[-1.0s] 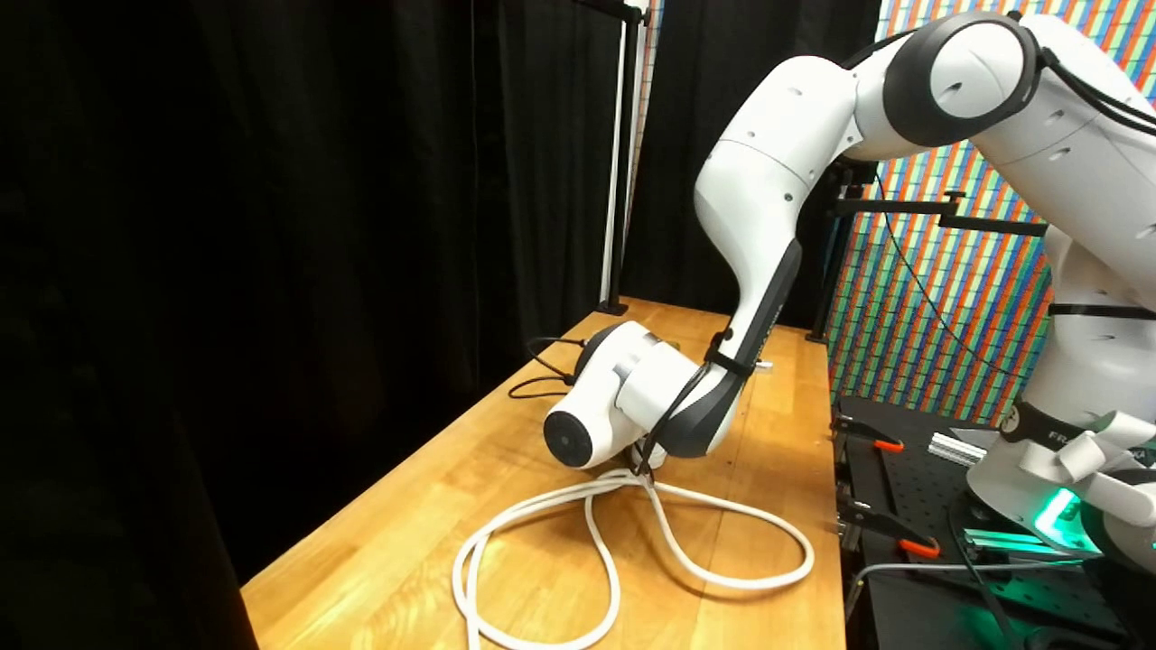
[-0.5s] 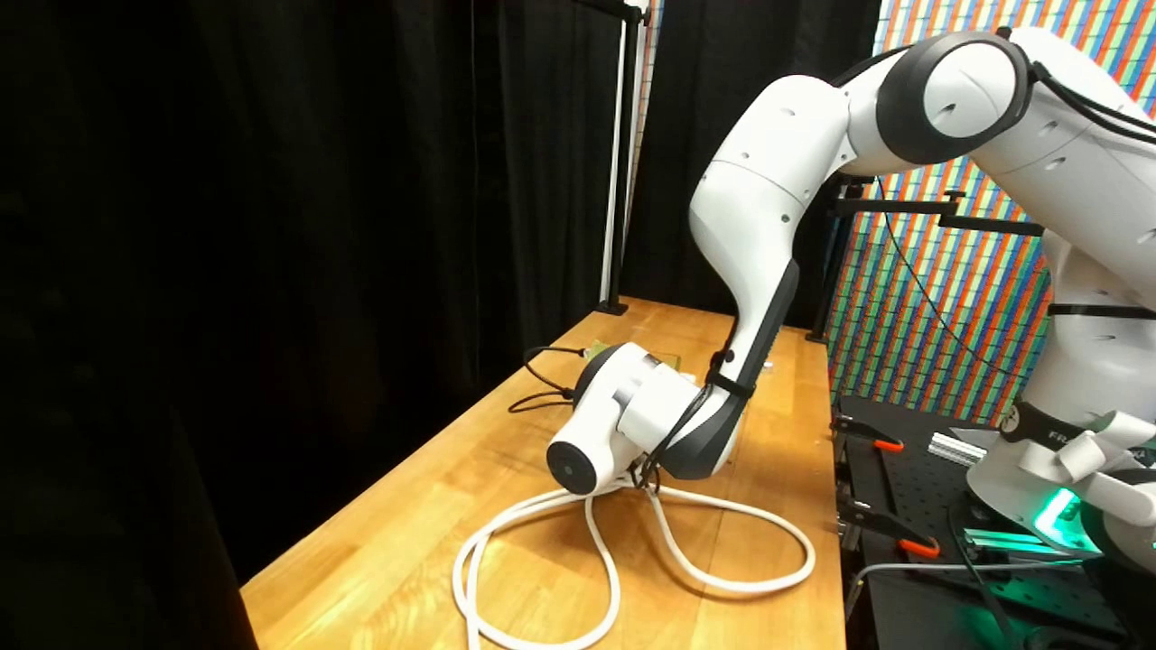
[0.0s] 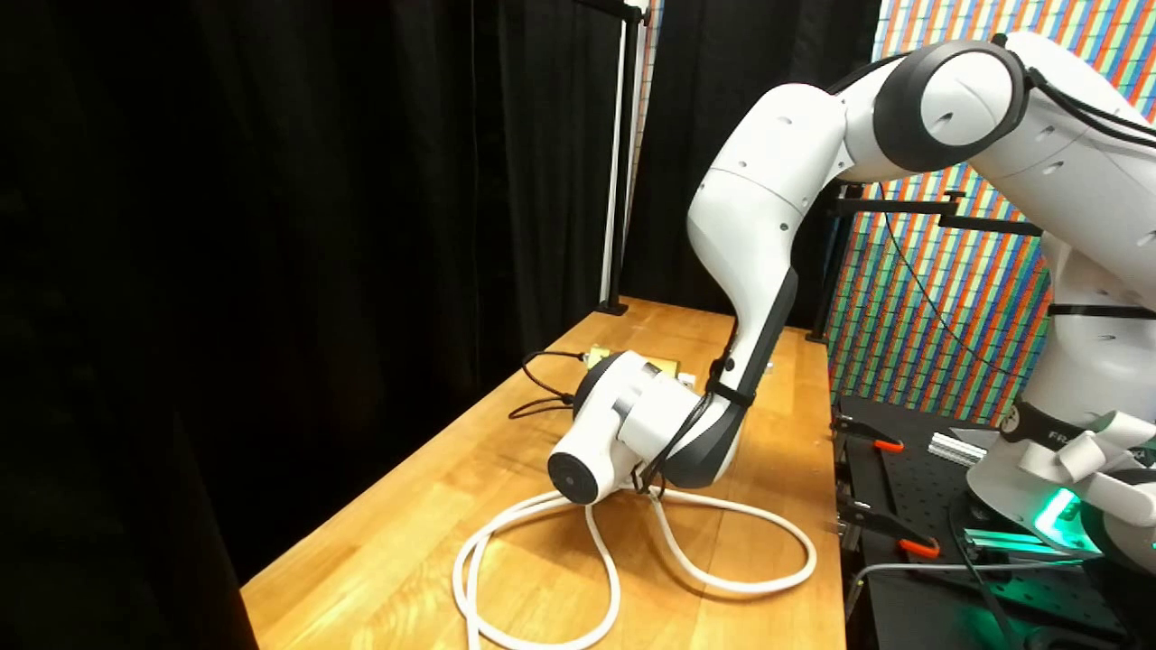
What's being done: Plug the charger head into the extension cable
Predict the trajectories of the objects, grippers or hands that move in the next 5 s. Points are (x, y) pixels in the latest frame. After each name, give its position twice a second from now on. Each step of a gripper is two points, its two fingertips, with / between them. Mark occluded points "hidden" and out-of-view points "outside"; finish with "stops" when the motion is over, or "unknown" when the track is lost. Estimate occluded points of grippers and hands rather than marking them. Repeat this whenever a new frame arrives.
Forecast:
gripper: (656, 383)/(681, 388) (658, 389)/(690, 395) (657, 396)/(703, 406) (651, 373)/(698, 384) (637, 330)/(685, 338) (659, 346)/(712, 346) (717, 348)/(771, 351) (744, 328)/(764, 333) (716, 339)/(721, 341) (723, 352)/(727, 353) (709, 362)/(714, 362)

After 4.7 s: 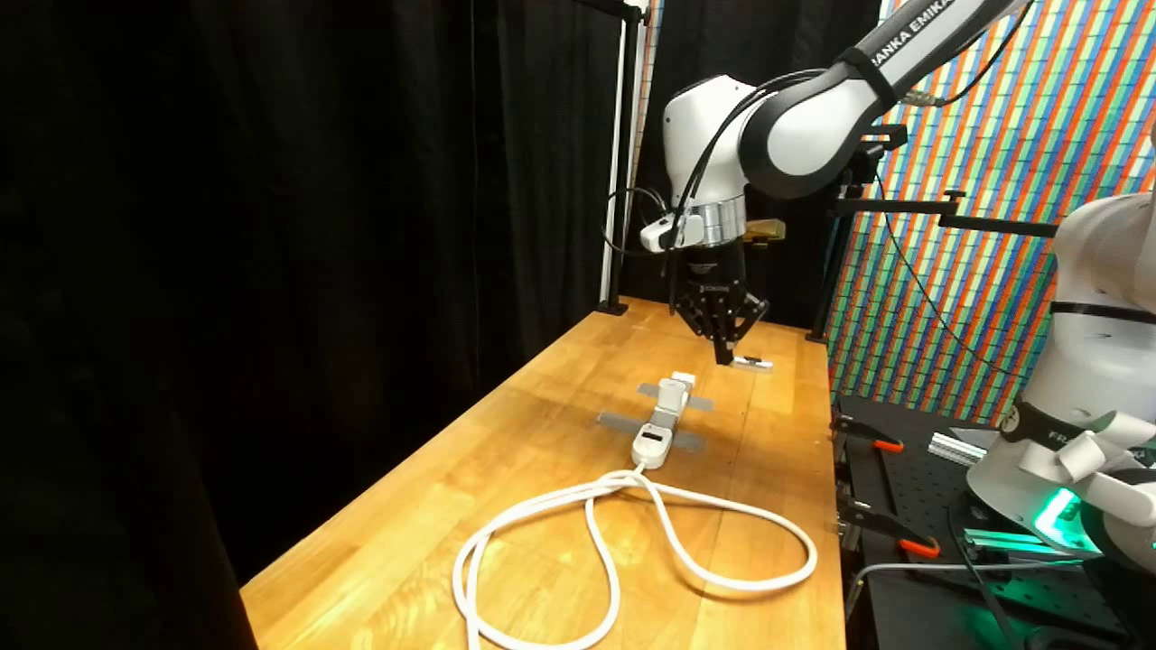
gripper: (722, 361)/(727, 361) (700, 360)/(704, 361) (680, 361)/(684, 362) (682, 370)/(686, 372) (680, 383)/(684, 385) stops

